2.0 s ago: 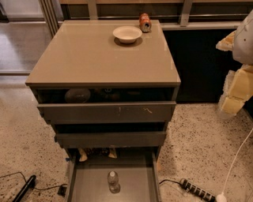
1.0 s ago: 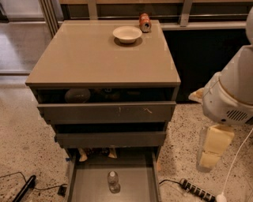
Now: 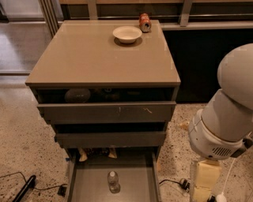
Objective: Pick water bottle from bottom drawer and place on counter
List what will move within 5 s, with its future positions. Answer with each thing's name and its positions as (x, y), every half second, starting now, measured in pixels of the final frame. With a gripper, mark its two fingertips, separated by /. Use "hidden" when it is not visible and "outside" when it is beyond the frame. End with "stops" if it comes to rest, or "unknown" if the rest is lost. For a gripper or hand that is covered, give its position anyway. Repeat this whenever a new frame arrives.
robot gripper: (198, 200)/(180, 125) (168, 190)/(151, 124) (146, 181)/(132, 122) (143, 180)/(130, 122) (134, 176)/(123, 125) (126, 173)/(118, 127) (124, 172)/(118, 127) (123, 172)/(118, 128) (121, 173)/(118, 131) (121, 175)/(118, 133) (121, 177)/(118, 136)

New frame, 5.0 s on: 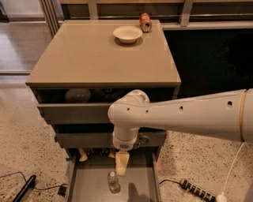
robot gripper: (121, 177)/(118, 136) (119, 185)/(117, 145) (117, 193)/(116, 153) (116, 191)/(115, 152) (113, 184)/(114, 147) (111, 181)/(113, 146) (111, 189)/(113, 154) (110, 189)/(112, 154) (110, 189)/(112, 155) (110, 189)/(112, 156) (109, 189)/(112, 157)

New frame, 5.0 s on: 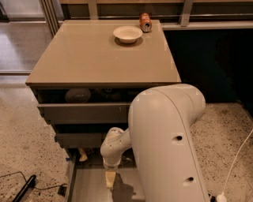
clear plastic water bottle: (113, 181) (113, 181) (113, 181) (113, 181) (113, 181) (113, 181) (113, 182) (113, 182) (113, 182) (117, 179) (121, 176)
robot gripper: (109, 189)/(112, 157) (109, 192)/(112, 161) (110, 191)/(113, 161) (110, 195)/(113, 164) (110, 198)/(113, 168) (110, 196)/(113, 171) (111, 190)/(112, 180) (111, 190)/(112, 180) (111, 190)/(112, 180) (115, 186)/(116, 177) (119, 183)/(121, 173)

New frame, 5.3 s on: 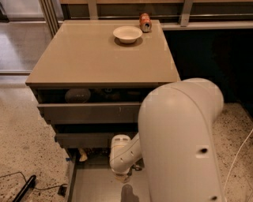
clear plastic water bottle: (124, 174) (122, 168) hidden hidden hidden hidden hidden hidden hidden hidden hidden
robot gripper: (122, 180)/(123, 171) (120, 175)/(122, 166) (125, 166)/(127, 156) (131, 158)/(134, 148) (132, 157)/(135, 147) (143, 139)/(146, 129) (147, 134)/(150, 123) (154, 142)/(158, 131) (157, 140)/(161, 130) (158, 134)/(163, 123) (161, 126)/(167, 115)

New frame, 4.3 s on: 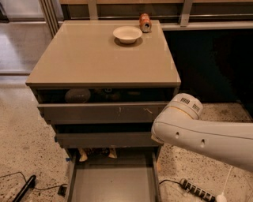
clear plastic water bottle: hidden hidden hidden (179, 96) (184, 87) (180, 81) hidden hidden hidden hidden hidden
robot gripper: (157, 136)/(162, 125) (160, 129)/(165, 118) (163, 122)/(169, 110) (173, 104)/(180, 91) (177, 96)/(185, 82) (173, 90)/(182, 76) (159, 82)/(167, 68) (146, 76)/(154, 63) (147, 76)/(155, 64) (136, 69)/(143, 57) (123, 60)/(130, 49)

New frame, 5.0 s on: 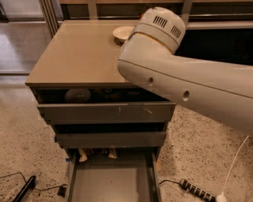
clear plastic water bottle: hidden hidden hidden hidden hidden hidden (103, 55) (98, 58) stops
robot gripper: (123, 60)/(130, 49) (113, 58)/(119, 48) (109, 58)/(115, 48) (106, 57)/(112, 47) (97, 52)/(103, 43) (99, 57)/(105, 48) (101, 62)/(108, 52) (100, 67)/(108, 58) (100, 67)/(108, 58) (100, 70)/(111, 54) (99, 73)/(114, 50)

